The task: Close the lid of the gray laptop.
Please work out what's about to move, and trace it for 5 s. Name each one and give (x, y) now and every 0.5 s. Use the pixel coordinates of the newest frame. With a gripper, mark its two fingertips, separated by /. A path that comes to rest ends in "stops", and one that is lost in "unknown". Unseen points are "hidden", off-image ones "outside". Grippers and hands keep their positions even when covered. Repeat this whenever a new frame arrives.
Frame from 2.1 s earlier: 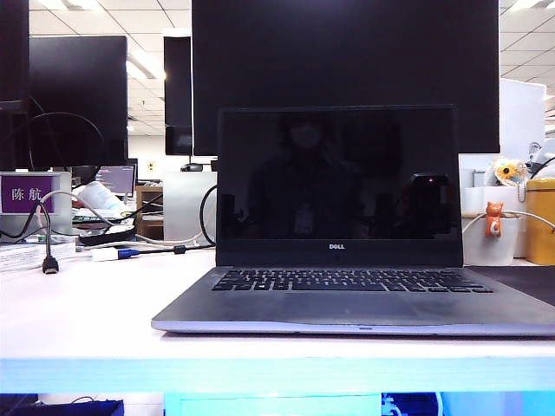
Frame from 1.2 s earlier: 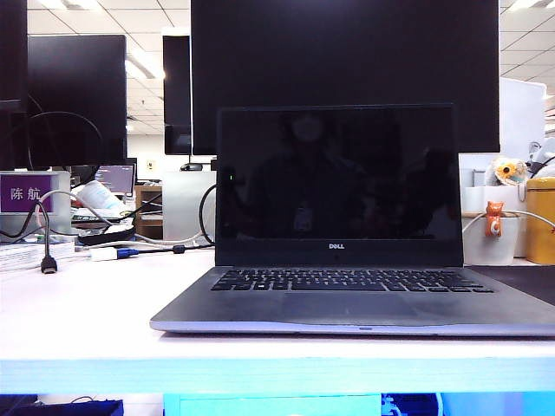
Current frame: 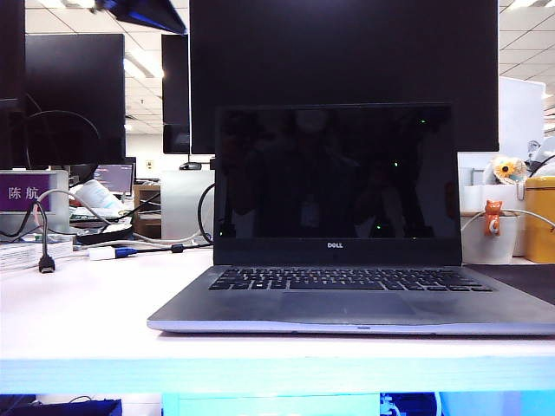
robot's left gripper: (196, 42)/(196, 42) (253, 95)/(253, 95) (252, 118)/(252, 118) (254, 115)/(254, 115) (241, 95)/(241, 95) (236, 71)/(236, 71) (236, 94)/(236, 94) (241, 107)/(241, 107) (242, 135)/(242, 135) (226, 165)/(226, 165) (246, 170)/(246, 170)
robot's right gripper: outside (517, 6)/(517, 6) (511, 3)/(511, 3) (511, 3)/(511, 3) (513, 10)/(513, 10) (496, 24)/(496, 24) (482, 29)/(482, 29) (476, 28)/(476, 28) stops

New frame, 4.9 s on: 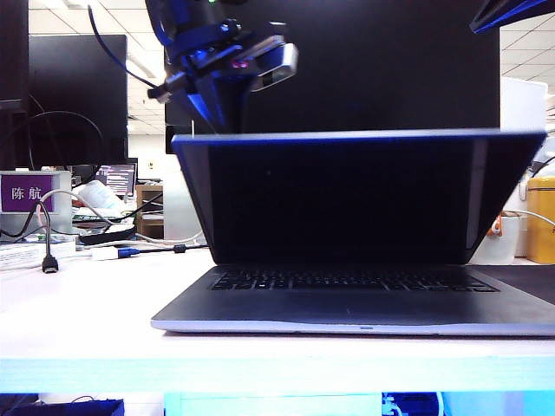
gray laptop: (352, 233) (354, 256) (355, 285) (356, 298) stops
robot's left gripper: (242, 166)/(242, 166) (221, 211)/(221, 211) (224, 262)/(224, 262) (208, 123)/(208, 123) (28, 31)/(28, 31) (1, 59)/(2, 59) outside outside outside outside outside
robot's right gripper: (475, 28)/(475, 28) (477, 31)/(477, 31) (478, 32)/(478, 32) (477, 30)/(477, 30) outside outside outside outside outside outside outside

